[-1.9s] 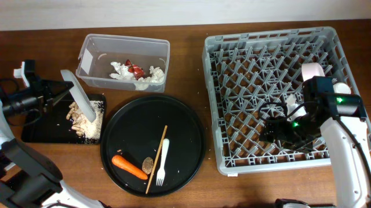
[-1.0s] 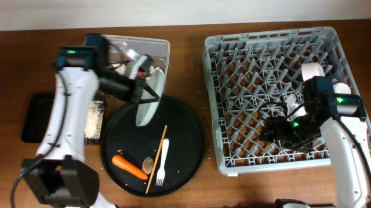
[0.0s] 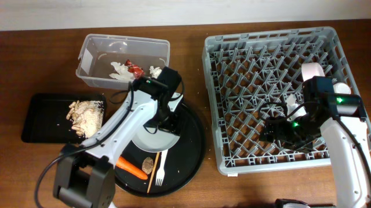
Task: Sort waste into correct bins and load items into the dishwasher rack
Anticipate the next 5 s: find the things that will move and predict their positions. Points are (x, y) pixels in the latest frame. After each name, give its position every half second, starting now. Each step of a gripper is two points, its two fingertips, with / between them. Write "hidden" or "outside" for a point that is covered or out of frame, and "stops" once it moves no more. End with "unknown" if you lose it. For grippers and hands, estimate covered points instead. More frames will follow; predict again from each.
pale grey plate: (155, 128) (155, 128) (155, 128) (164, 114) (251, 61) hidden (268, 66) (269, 67) (260, 70) (250, 73) (251, 73)
robot's left gripper: (159, 126)/(181, 133) (77, 124)/(107, 111) stops
robot's right gripper: (260, 139)/(283, 146) (199, 143)/(223, 134) (169, 129)/(185, 125) (180, 126)/(180, 126) (283, 43)/(283, 43) (295, 55)/(295, 55) (235, 74)/(257, 68) (284, 78)/(310, 86) (265, 74)/(267, 75) (263, 79)/(269, 79) (233, 85)/(239, 83)

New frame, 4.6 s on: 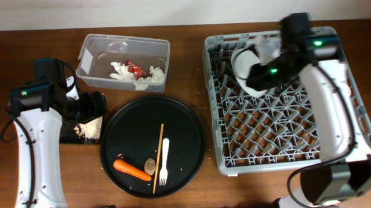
orange carrot: (132, 170) (132, 170) (132, 170) (132, 170) (132, 170) (134, 166) (133, 156) (115, 141) (82, 134) (56, 128) (56, 128)
round black tray: (152, 147) (152, 147) (152, 147) (152, 147) (152, 147) (156, 145) (159, 143) stops
robot's left gripper: (76, 126)/(105, 110) (76, 127)/(106, 111) (76, 127)/(106, 111) (87, 138)/(115, 123) (125, 177)/(148, 159) (123, 171)/(145, 153) (131, 160)/(136, 156) (89, 114)/(94, 109) (49, 131)/(53, 124) (69, 115)/(88, 93) (134, 155)/(162, 154)
robot's right gripper: (246, 85)/(253, 83) (245, 82)/(252, 81) (234, 87)/(242, 85) (262, 103)/(281, 106) (257, 116)/(280, 119) stops

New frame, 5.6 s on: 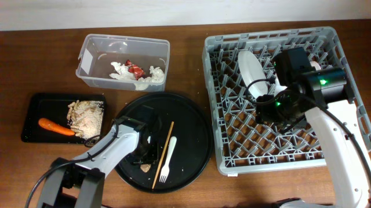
white plastic fork: (168, 159) (168, 159) (168, 159) (168, 159) (168, 159) (170, 157) (182, 147) (197, 137) (229, 126) (229, 132) (228, 134)
robot's left gripper: (142, 162)/(150, 162) (91, 110)/(97, 106) (61, 125)/(80, 104) (101, 144)/(129, 134) (99, 143)/(128, 139) (86, 146)/(114, 135) stops
robot's right gripper: (258, 119)/(281, 122) (258, 119)/(282, 123) (258, 120)/(282, 124) (187, 135)/(211, 130) (157, 158)/(179, 154) (166, 160)/(184, 158) (176, 160)/(178, 159) (205, 127)/(207, 127) (228, 123)/(231, 122) (202, 107)/(218, 105) (153, 147)/(169, 147)

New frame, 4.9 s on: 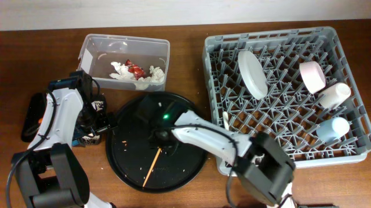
wooden chopstick: (157, 155) (157, 155) (157, 155) (163, 154) (161, 158) (176, 152) (224, 126) (231, 122) (223, 124) stops
round black tray: (158, 142) (158, 142) (158, 142) (161, 142) (157, 144) (153, 149) (158, 155) stops
robot's left gripper: (86, 146)/(115, 134) (86, 146)/(115, 134) (86, 146)/(115, 134) (86, 146)/(115, 134) (86, 146)/(115, 134) (86, 146)/(115, 134) (86, 146)/(115, 134) (86, 146)/(115, 134) (86, 146)/(115, 134) (119, 133)/(147, 131) (97, 124)/(129, 121)
robot's right gripper: (155, 144)/(170, 143) (147, 139)/(173, 144) (153, 140)/(172, 147) (168, 137)/(184, 144) (165, 142)/(177, 146) (174, 145)/(175, 145) (209, 95)/(210, 95) (228, 89)/(228, 89) (218, 98)/(228, 96) (268, 85)/(292, 91) (268, 121)/(297, 125)

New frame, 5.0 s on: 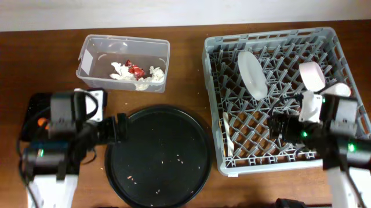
robot's left gripper: (97, 124)/(129, 121) (86, 146)/(121, 144) (86, 146)/(121, 144) (86, 146)/(121, 144) (86, 146)/(121, 144) (86, 146)/(121, 144) (84, 151)/(119, 148) (88, 137)/(121, 134) (87, 134)/(118, 129) (92, 134)/(122, 130) (92, 134)/(122, 130)
robot's right gripper: (268, 121)/(297, 125) (273, 137)/(306, 138) (273, 137)/(306, 139) (268, 129)/(301, 124) (256, 128)/(286, 122) stops

